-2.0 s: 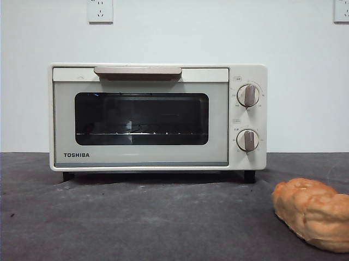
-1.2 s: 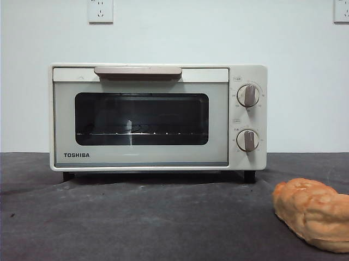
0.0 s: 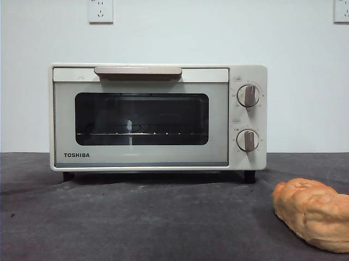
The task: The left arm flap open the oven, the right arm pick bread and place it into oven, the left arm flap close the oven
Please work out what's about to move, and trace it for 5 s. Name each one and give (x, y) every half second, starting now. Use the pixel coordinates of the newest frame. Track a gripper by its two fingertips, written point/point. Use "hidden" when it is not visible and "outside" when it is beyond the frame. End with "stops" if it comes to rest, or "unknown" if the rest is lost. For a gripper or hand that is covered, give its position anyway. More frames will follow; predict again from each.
golden bread loaf: (317, 215) (317, 215) (317, 215) (317, 215) (317, 215) (316, 202) (309, 130) (312, 53) (322, 18) (328, 10) (329, 11)
left gripper: outside outside outside outside outside outside outside (78, 12)/(81, 8) (117, 41)/(121, 37) (134, 63)/(138, 59) (140, 69)/(144, 66)
right gripper: outside (330, 34)/(348, 45) (295, 116)/(344, 127) (278, 178)/(335, 184) (283, 213)/(333, 206) (292, 199)/(327, 192) (282, 126)/(318, 119) (287, 52)/(322, 42) (299, 15)/(335, 6) (307, 8)/(342, 0) (308, 9)/(342, 1)

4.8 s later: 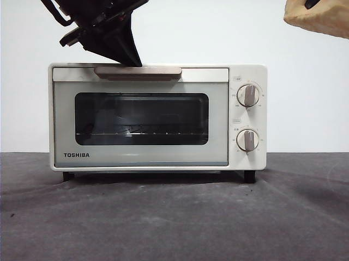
golden bread loaf: (329, 11) (329, 11) (329, 11) (329, 11) (316, 15) (257, 44) (170, 102) (164, 121) (165, 126) stops
oven door with glass window: (141, 117) (141, 117) (137, 125) (134, 142) (134, 182) stops
left gripper: (137, 69)/(142, 66) (144, 70)/(148, 67) (141, 94)/(146, 91) (138, 113)/(144, 110) (113, 100)/(121, 97) (35, 58)/(41, 54) (0, 39)/(2, 35) outside outside (1, 31)/(7, 27) (5, 40)/(13, 35)
right gripper: (308, 9)/(342, 1) (308, 9)/(342, 1) (308, 8)/(342, 1) (307, 8)/(342, 0) (293, 12)/(329, 7) (231, 38)/(267, 43) (157, 85)/(183, 99) (152, 110)/(179, 120) (146, 103)/(192, 116) (170, 42)/(219, 52) (214, 0)/(259, 2)

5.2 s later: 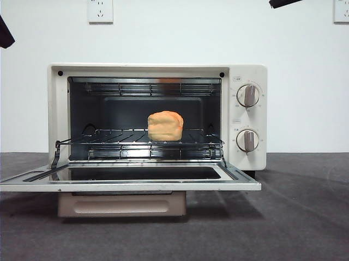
golden bread loaf: (165, 126) (165, 126) (165, 126) (165, 126) (166, 124) (168, 117) (168, 121) stops
oven door with glass window: (134, 182) (134, 182) (134, 182) (134, 181) (134, 175) (136, 132) (141, 117) stops
left gripper: (5, 48)/(14, 42) (1, 100)/(7, 95) (6, 176)/(13, 171) (20, 194)/(27, 189) (29, 190)/(35, 185) (48, 154)/(51, 148) (58, 114)/(60, 109) (58, 86)/(60, 81) (40, 57)/(43, 51) outside outside

